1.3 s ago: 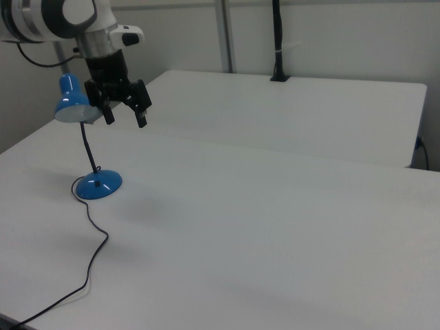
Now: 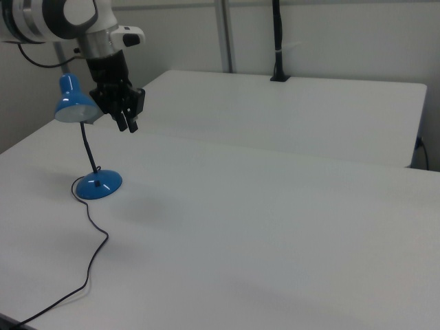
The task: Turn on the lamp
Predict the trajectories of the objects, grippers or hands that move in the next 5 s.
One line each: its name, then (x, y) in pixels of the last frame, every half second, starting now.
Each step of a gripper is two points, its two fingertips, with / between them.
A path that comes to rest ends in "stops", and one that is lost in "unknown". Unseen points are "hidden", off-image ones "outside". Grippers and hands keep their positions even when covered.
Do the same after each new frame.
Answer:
gripper: (135, 131)/(126, 130) (129, 134)/(129, 134) (124, 149)/(124, 149) (107, 166)/(107, 166) (100, 176)/(100, 177) (95, 179)/(95, 179) (101, 181)/(101, 181) stops

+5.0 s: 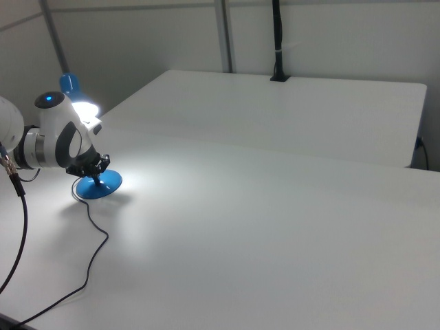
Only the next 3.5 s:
gripper: (98, 180)/(98, 180) (102, 181)/(101, 181) (111, 190)/(111, 190) (120, 172)/(119, 172) (131, 142)/(129, 141) (136, 130)/(133, 129) (135, 130)/(125, 128) (140, 127)/(116, 123)

